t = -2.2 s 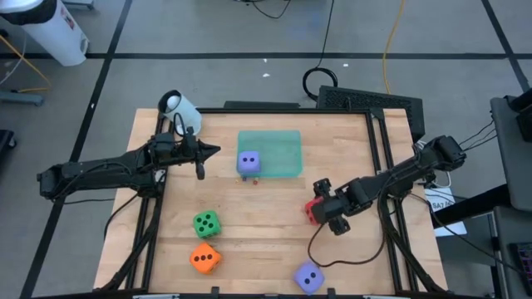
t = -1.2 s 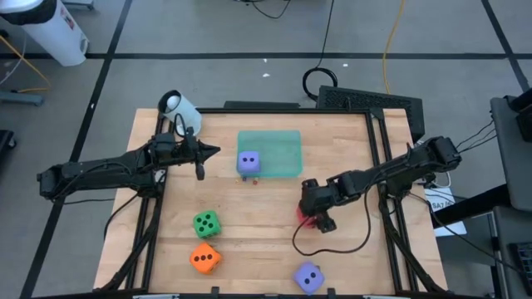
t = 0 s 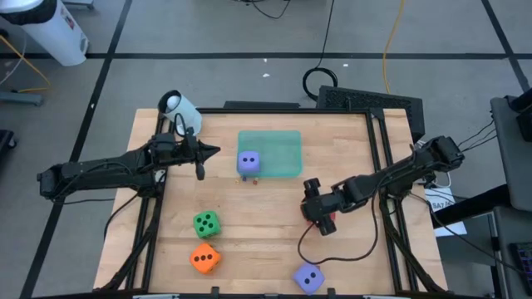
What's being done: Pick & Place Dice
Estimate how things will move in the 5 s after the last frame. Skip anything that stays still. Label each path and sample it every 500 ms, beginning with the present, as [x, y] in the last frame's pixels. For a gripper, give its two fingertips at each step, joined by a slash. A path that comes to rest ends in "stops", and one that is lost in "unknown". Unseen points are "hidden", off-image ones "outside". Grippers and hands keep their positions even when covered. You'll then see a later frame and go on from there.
red die: [322, 215] [322, 217] [320, 217] [320, 217] [319, 218] [317, 216] [312, 214] [300, 210] [294, 206] [297, 204] [287, 167]
robot's right gripper: [307, 218]/[303, 203] [310, 221]/[305, 204] [332, 216]/[317, 203] [335, 219]/[317, 210] [323, 224]/[305, 213] [334, 221]/[316, 212] [322, 218]/[306, 207] [311, 211]/[302, 193] [308, 211]/[305, 203] [297, 208]/[295, 201] [284, 176]/[284, 172]

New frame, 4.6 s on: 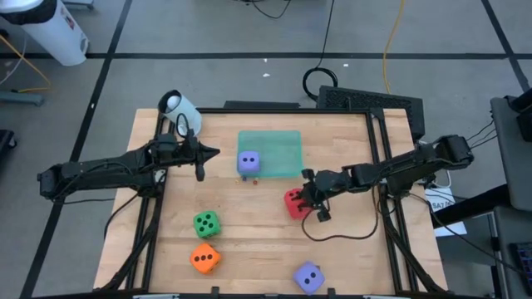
red die: [298, 203] [284, 158] [265, 133] [253, 134] [249, 141] [246, 145] stops
robot's left gripper: [220, 151]/[220, 152] [220, 151]/[220, 152] [220, 148]/[220, 149] [219, 149]/[219, 150] [219, 150]/[219, 151] [219, 150]/[219, 151] [221, 156]/[222, 157] [228, 155]/[229, 155] [233, 155]/[233, 156] stops
robot's right gripper: [296, 205]/[294, 200] [282, 163]/[282, 160] [263, 129]/[263, 126] [249, 134]/[249, 131] [246, 147]/[246, 143] [244, 153]/[244, 140] [246, 140]/[248, 130] [257, 140]/[257, 139] [263, 138]/[263, 138] [255, 143]/[255, 143] [262, 144]/[262, 144]

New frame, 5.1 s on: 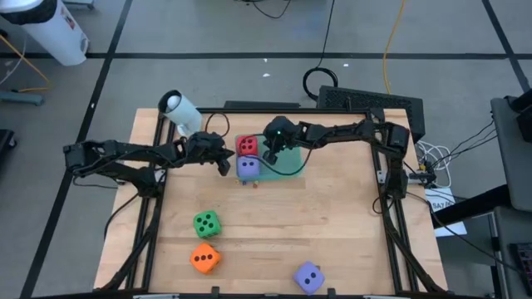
robot's left gripper: [234, 153]/[234, 153] [225, 152]/[225, 152] [220, 153]/[220, 153] [220, 154]/[220, 154] [220, 153]/[220, 154] [220, 151]/[220, 151] [220, 151]/[220, 152] [219, 150]/[220, 151] [220, 153]/[220, 154] [217, 148]/[217, 148] [223, 155]/[223, 156]
robot's right gripper: [263, 143]/[263, 143] [275, 139]/[275, 139] [311, 145]/[311, 145] [316, 144]/[316, 144] [319, 143]/[319, 143] [319, 143]/[319, 143] [319, 143]/[319, 143] [319, 143]/[319, 143] [319, 143]/[319, 143] [322, 138]/[322, 138] [313, 158]/[313, 158]

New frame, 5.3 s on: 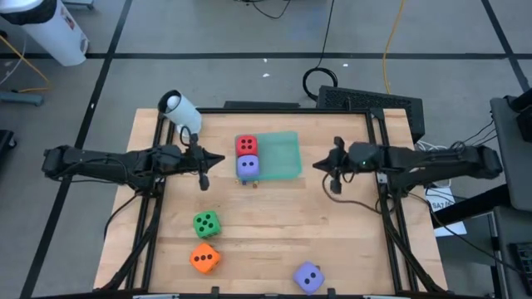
purple die: [308, 277] [308, 277] [308, 277] [307, 275] [304, 271] [301, 267] [289, 251] [277, 235] [269, 225] stops
robot's left gripper: [225, 156]/[225, 157] [225, 157]/[225, 157] [229, 167]/[230, 169] [241, 180]/[241, 182] [241, 183]/[241, 184] [240, 183]/[241, 184] [241, 183]/[241, 185] [241, 183]/[242, 184] [240, 184]/[240, 186] [241, 202]/[240, 203] [254, 235]/[254, 235]
robot's right gripper: [313, 166]/[313, 166] [316, 211]/[315, 206] [321, 269]/[310, 244] [330, 296]/[315, 271] outside [305, 281]/[305, 281] [281, 242]/[281, 241] [269, 227]/[269, 227] [275, 224]/[275, 224] [281, 209]/[279, 198] [286, 205]/[286, 194]

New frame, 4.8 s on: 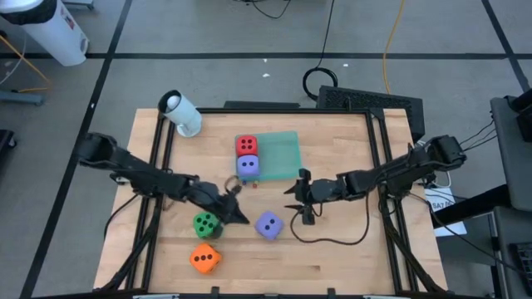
purple die: [269, 225] [271, 224] [278, 215] stops
robot's left gripper: [249, 224]/[249, 225] [260, 235]/[260, 235] [267, 215]/[266, 215] [261, 216]/[261, 216] [243, 203]/[243, 204] [241, 193]/[241, 193] [232, 191]/[232, 191] stops
robot's right gripper: [284, 205]/[284, 194] [290, 204]/[290, 194] [294, 211]/[293, 203] [287, 203]/[286, 194] [284, 214]/[283, 192] [287, 222]/[286, 197] [282, 222]/[282, 198] [278, 223]/[278, 200] [278, 225]/[279, 202] [277, 218]/[279, 195] [275, 220]/[280, 198]

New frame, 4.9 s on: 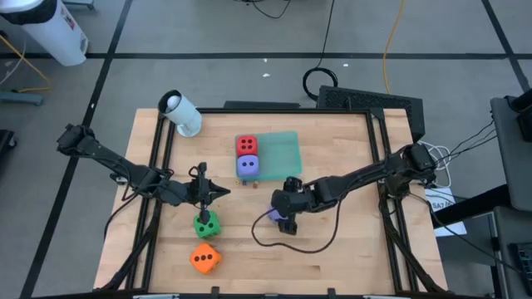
purple die: [279, 212] [279, 212] [279, 212] [279, 212] [279, 211] [285, 212] [279, 178] [274, 160] [272, 161] [269, 165] [268, 168]
robot's left gripper: [230, 191]/[230, 192] [230, 191]/[230, 192] [230, 191]/[230, 192] [230, 191]/[230, 192] [230, 191]/[230, 192] [230, 190]/[230, 192] [231, 190]/[231, 192] [231, 190]/[231, 192] [232, 189]/[232, 190] [249, 169]/[249, 170] [267, 167]/[267, 167]
robot's right gripper: [275, 219]/[279, 197] [275, 214]/[284, 193] [274, 215]/[284, 196] [284, 224]/[289, 203] [286, 225]/[288, 204] [284, 223]/[284, 202] [278, 191]/[280, 166] [273, 168]/[275, 147] [269, 173]/[268, 152] [270, 174]/[268, 154] [269, 177]/[267, 157]

